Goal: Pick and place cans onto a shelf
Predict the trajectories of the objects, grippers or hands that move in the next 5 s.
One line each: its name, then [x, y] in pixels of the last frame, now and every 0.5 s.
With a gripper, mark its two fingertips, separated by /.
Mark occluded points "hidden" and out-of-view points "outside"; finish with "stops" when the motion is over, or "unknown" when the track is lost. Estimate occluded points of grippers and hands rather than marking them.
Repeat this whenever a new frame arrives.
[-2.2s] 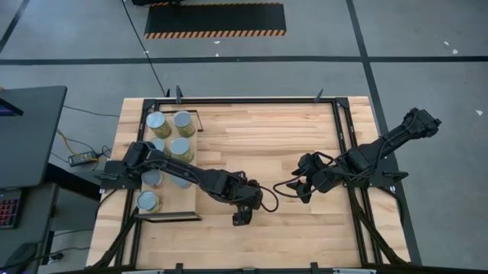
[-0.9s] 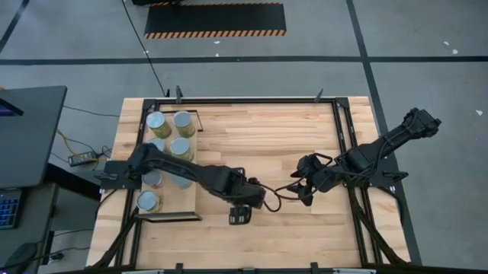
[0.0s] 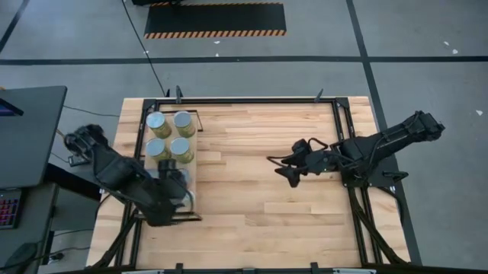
robot's left gripper: [186, 185]/[185, 204] [179, 190]/[179, 207] [182, 190]/[182, 209] [181, 189]/[181, 210] [178, 193]/[177, 211] [174, 190]/[174, 210] [193, 167]/[197, 188] [239, 131]/[239, 132] [220, 104]/[220, 105] [208, 97]/[209, 98] [214, 111]/[215, 112]
robot's right gripper: [275, 171]/[281, 163] [274, 165]/[281, 158] [273, 162]/[280, 155] [273, 161]/[280, 154] [273, 162]/[280, 155] [269, 166]/[273, 157] [278, 153]/[277, 142] [292, 156]/[292, 155] [291, 138]/[291, 137] [297, 135]/[297, 133] [322, 140]/[321, 138]

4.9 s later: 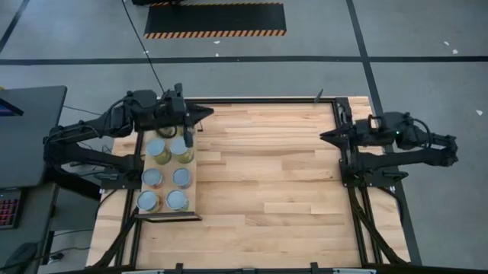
robot's left gripper: [214, 111]/[214, 112] [211, 116]/[211, 118] [181, 119]/[181, 120] [151, 140]/[151, 141] [143, 156]/[143, 157] [140, 174]/[139, 175] [154, 178]/[153, 179] [157, 183]/[156, 184] [162, 187]/[161, 188] stops
robot's right gripper: [319, 138]/[318, 135] [326, 144]/[325, 142] [322, 142]/[321, 140] [314, 143]/[314, 141] [311, 147]/[310, 145] [311, 164]/[310, 162] [310, 158]/[309, 156] stops

